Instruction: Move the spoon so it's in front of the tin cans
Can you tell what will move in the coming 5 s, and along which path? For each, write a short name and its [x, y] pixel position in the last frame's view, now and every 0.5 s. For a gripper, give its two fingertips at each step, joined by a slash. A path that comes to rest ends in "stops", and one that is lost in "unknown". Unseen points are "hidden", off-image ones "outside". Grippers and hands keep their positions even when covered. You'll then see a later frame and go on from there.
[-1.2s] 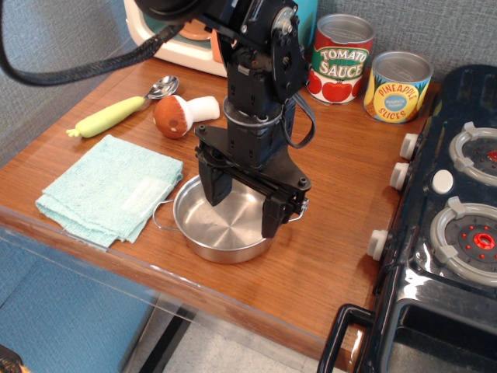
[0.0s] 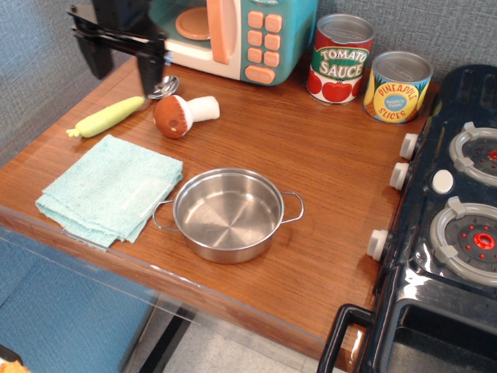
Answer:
spoon with yellow-green handle: [124, 108] [124, 108] [124, 108] [119, 106] [96, 96] [171, 66] [284, 99] [331, 139] [352, 167] [341, 173] [340, 173]
black robot gripper: [101, 76]/[151, 92] [110, 86]/[148, 99] [119, 97]/[146, 106] [122, 102]/[140, 108] [99, 87]/[116, 94] [174, 60]/[194, 66] [286, 92]/[304, 101] [329, 131]/[350, 141] [348, 158]/[370, 168] [328, 161]/[364, 177] [328, 142]/[377, 162]

